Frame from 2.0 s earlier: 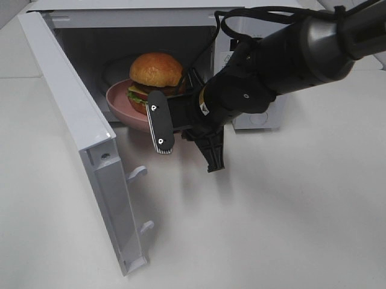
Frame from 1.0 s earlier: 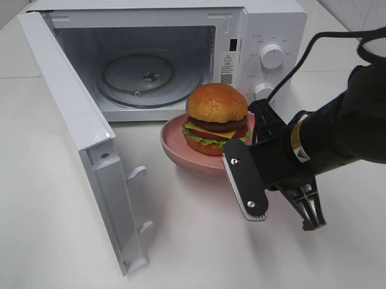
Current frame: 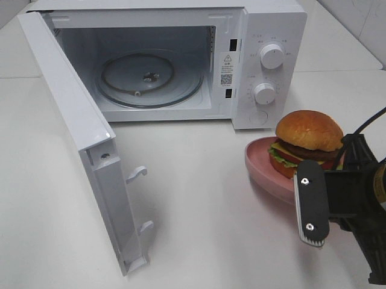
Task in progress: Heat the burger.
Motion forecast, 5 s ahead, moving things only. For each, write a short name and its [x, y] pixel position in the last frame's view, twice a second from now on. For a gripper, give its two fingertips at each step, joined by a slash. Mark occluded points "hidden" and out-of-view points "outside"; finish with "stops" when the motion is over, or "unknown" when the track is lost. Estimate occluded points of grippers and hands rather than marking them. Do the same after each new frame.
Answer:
pink plate: [303, 172] [349, 169] [362, 160] [364, 162] stops
burger: [307, 147] [355, 143] [369, 135] stops
right gripper: [332, 184]/[332, 197] [365, 185]/[364, 198] [363, 180]/[361, 193] [366, 173]/[349, 193] [361, 160]/[333, 182] [346, 116]/[356, 157] outside outside outside outside outside

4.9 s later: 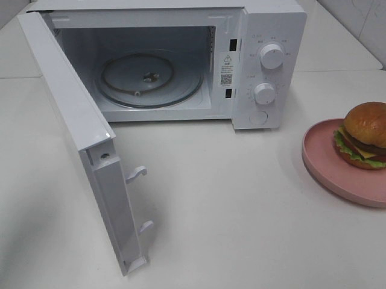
white microwave door: [83, 136] [83, 136] [105, 119] [129, 101] [140, 78] [140, 74] stops
left gripper: outside [25, 125]/[13, 110] [62, 117]/[49, 101] [101, 109]/[87, 92] [137, 98]/[121, 83] [167, 96]/[150, 88] [224, 90]/[206, 86] [228, 91]/[202, 93] [180, 80]/[154, 96] [129, 70]/[98, 96] outside

